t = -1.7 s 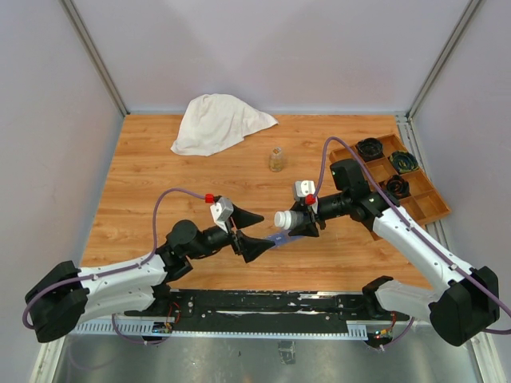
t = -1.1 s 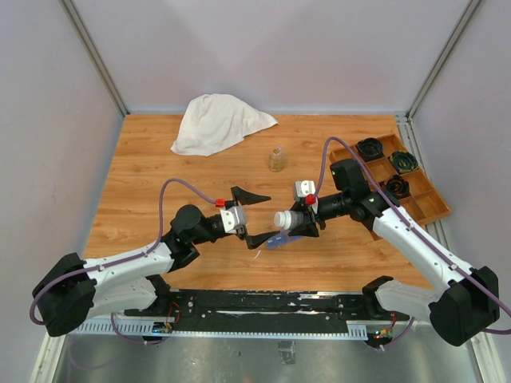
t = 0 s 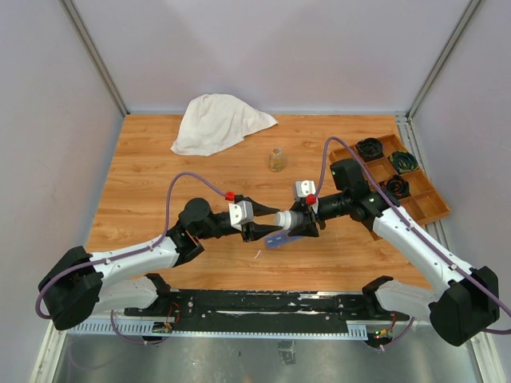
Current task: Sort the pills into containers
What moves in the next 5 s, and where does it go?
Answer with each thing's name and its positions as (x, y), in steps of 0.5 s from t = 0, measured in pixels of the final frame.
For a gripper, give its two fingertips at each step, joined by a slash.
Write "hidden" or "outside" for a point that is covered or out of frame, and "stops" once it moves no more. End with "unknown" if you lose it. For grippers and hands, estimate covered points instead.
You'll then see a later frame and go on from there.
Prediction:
robot's left gripper: (280, 216)/(282, 227) (282, 213)/(286, 220) (277, 207)/(291, 220) (268, 202)/(281, 225) (262, 196)/(271, 227) (273, 193)/(278, 227) (274, 195)/(278, 228) (277, 194)/(280, 226) (280, 202)/(281, 224) stops

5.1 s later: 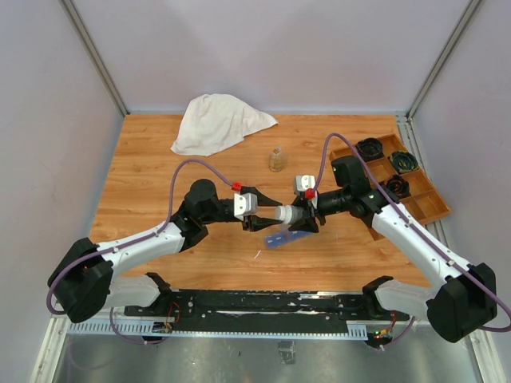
robot's left gripper: (282, 207)/(282, 221) (282, 209)/(285, 218) (278, 208)/(283, 211) (280, 210)/(284, 210) (279, 211)/(283, 207) (278, 210)/(281, 204) (279, 209)/(283, 199) (276, 209)/(283, 195) (254, 199)/(268, 210) (270, 200)/(275, 233) (280, 198)/(282, 228)

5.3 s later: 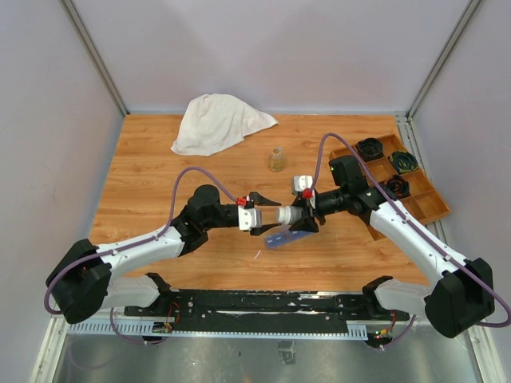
white bottle cap: (281, 215) (281, 215) (283, 212) (282, 211) (282, 211) (284, 209) (284, 208) (284, 209) (275, 213) (256, 206) hidden
robot's left gripper: (281, 205)/(282, 224) (282, 212)/(283, 224) (279, 210)/(284, 211) (280, 212)/(285, 207) (280, 212)/(282, 204) (283, 212)/(286, 202) (284, 209)/(287, 200) (282, 211)/(284, 202) (275, 215)/(277, 207) (262, 211)/(264, 204) (213, 210)/(222, 207)
robot's right gripper: (289, 228)/(288, 212) (289, 229)/(288, 213) (289, 225)/(288, 209) (290, 225)/(289, 208) (289, 223)/(288, 207) (293, 221)/(292, 204) (292, 218)/(293, 201) (291, 220)/(290, 203) (289, 227)/(286, 210) stops

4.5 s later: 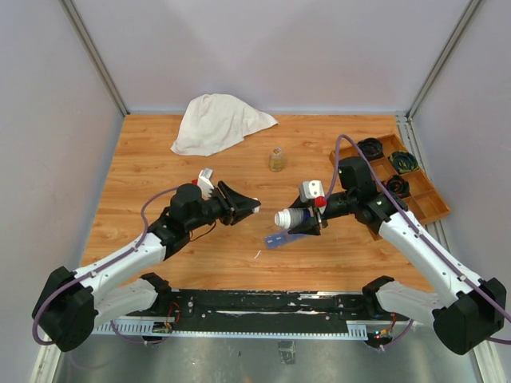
white pill bottle: (293, 218) (294, 213) (296, 208) (297, 203) (299, 203) (301, 203) (302, 205) (303, 208) (303, 203) (331, 125) (344, 133)
robot's left gripper: (256, 209)/(259, 203) (211, 211)/(220, 209) (206, 204)/(228, 198) (260, 201)/(268, 214) (276, 200)/(286, 206) (289, 199)/(298, 201) (293, 201)/(301, 203) (293, 204)/(303, 205) (274, 190)/(290, 198) (236, 208)/(255, 222) (234, 202)/(255, 220)
robot's right gripper: (288, 231)/(285, 213) (288, 227)/(285, 210) (290, 222)/(288, 205) (289, 217)/(287, 201) (290, 216)/(288, 200) (290, 217)/(288, 201) (291, 219)/(290, 203) (292, 222)/(291, 206) (293, 219)/(292, 203) (319, 130)/(323, 114) (330, 141)/(333, 124)

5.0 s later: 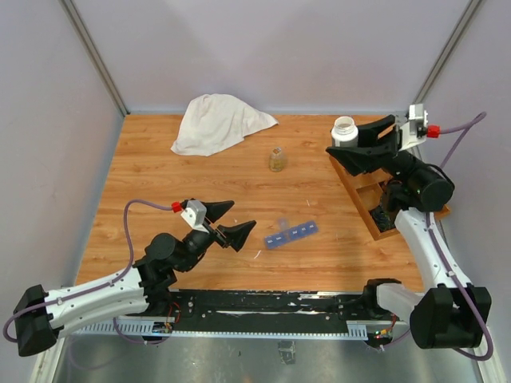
white pill bottle: (345, 134) (322, 196) (313, 217) (306, 227) (304, 231) (303, 230) (302, 229) stops
robot's left gripper: (234, 202)/(255, 220) (228, 196)/(253, 213) (226, 202)/(251, 219) (224, 198)/(251, 210) (210, 195)/(237, 201) stops
robot's right gripper: (327, 146)/(331, 130) (311, 207)/(311, 191) (309, 229)/(305, 214) (306, 237)/(301, 223) stops

